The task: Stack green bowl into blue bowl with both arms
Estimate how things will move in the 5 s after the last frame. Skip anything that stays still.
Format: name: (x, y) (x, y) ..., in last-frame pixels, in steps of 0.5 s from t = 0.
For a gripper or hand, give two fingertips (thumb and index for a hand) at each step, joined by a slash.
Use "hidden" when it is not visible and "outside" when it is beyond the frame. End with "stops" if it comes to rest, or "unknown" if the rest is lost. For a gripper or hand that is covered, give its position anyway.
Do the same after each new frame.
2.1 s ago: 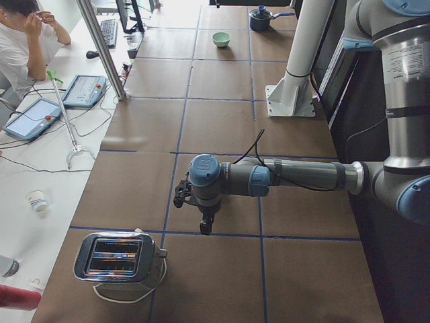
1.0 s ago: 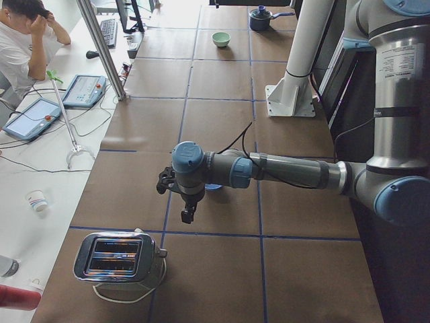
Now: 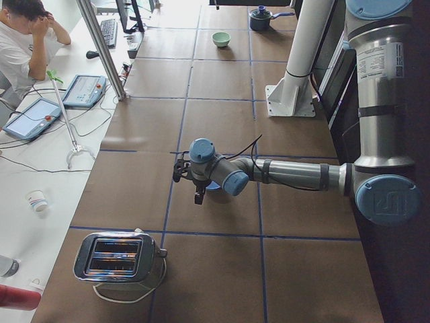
blue bowl: (212, 180) (212, 180) (212, 180) (210, 164) (207, 135) (204, 106) (213, 98) (216, 95) stops
hand on the left: (36, 20)/(42, 17) (30, 19)/(36, 15) (23, 19)/(31, 14) (20, 19)/(28, 14) (19, 19)/(27, 14) (19, 20)/(27, 15) (19, 16)/(24, 10) (19, 15)/(22, 8) (20, 15)/(23, 9) (22, 16)/(25, 10) (25, 16)/(28, 11)
hand on the right: (45, 20)/(44, 15) (44, 18)/(42, 13) (42, 16)/(41, 10) (42, 16)/(41, 10) (43, 18)/(42, 11) (44, 19)/(42, 11) (38, 12)/(36, 5) (36, 10)/(34, 3) (37, 11)/(35, 4) (39, 12)/(37, 6) (41, 14)/(39, 8)
robot's left gripper: (201, 201)/(205, 182) (210, 199)/(212, 182) (212, 193)/(213, 188) (214, 185)/(214, 185) (202, 154)/(202, 154) (207, 114)/(207, 114) (217, 104)/(217, 104) (218, 102)/(218, 101) (215, 106)/(214, 98) (196, 133)/(201, 120) (188, 198)/(197, 179)

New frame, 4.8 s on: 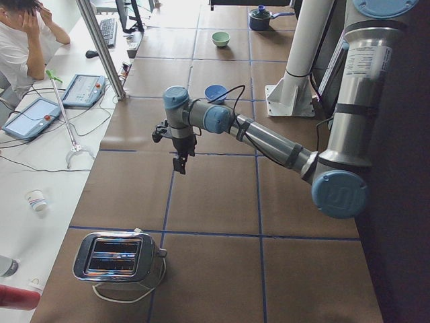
green bowl: (221, 39) (221, 39) (221, 39) (220, 41) (213, 50) (207, 58) (207, 69) (213, 81) (217, 90) stops
hand on the left: (24, 16)/(26, 11) (29, 17)/(32, 12) (34, 18)/(38, 13) (37, 18)/(41, 14) (32, 18)/(35, 13) (27, 18)/(29, 12) (26, 18)/(29, 12) (30, 18)/(33, 13) (34, 18)/(38, 15) (37, 20)/(40, 16) (36, 22)/(39, 17)
hand on the right: (40, 13)/(38, 7) (42, 15)/(41, 9) (45, 17)/(44, 12) (46, 19)/(46, 13) (44, 18)/(42, 12) (41, 17)/(39, 11) (40, 17)/(37, 11) (41, 18)/(38, 13) (43, 20)/(40, 15) (46, 22)/(43, 17) (47, 22)/(44, 17)
robot's left gripper: (185, 174)/(193, 158) (198, 223)/(207, 200) stops
robot's right gripper: (210, 12)/(209, 7) (211, 17)/(210, 11) (215, 32)/(214, 27) (219, 38)/(218, 34) (218, 38)/(218, 37) (209, 47)/(209, 47) (208, 71)/(209, 71) (217, 83)/(217, 83) (219, 86)/(219, 86) (215, 86)/(217, 81) (200, 65)/(202, 58)

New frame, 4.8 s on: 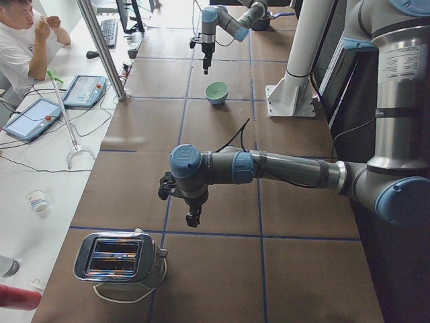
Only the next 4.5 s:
hand on the left: (39, 22)/(42, 17) (29, 22)/(32, 16) (19, 23)/(22, 15) (13, 22)/(13, 14) (7, 20)/(5, 13) (7, 19)/(6, 12) (12, 21)/(15, 11) (12, 20)/(16, 10) (10, 19)/(14, 9) (8, 18)/(11, 8)
hand on the right: (48, 24)/(45, 19) (47, 19)/(43, 12) (46, 15)/(41, 6) (46, 15)/(40, 6) (45, 15)/(40, 8) (42, 14)/(38, 8) (39, 12)/(35, 6) (36, 11)/(33, 5) (35, 10)/(30, 4) (33, 9)/(28, 3)
robot's left gripper: (198, 222)/(204, 199) (199, 224)/(204, 200) (198, 226)/(204, 202) (203, 237)/(208, 213) stops
robot's right gripper: (206, 75)/(208, 68) (193, 41)/(192, 34) (203, 15)/(200, 9) (218, 8)/(216, 2) stops

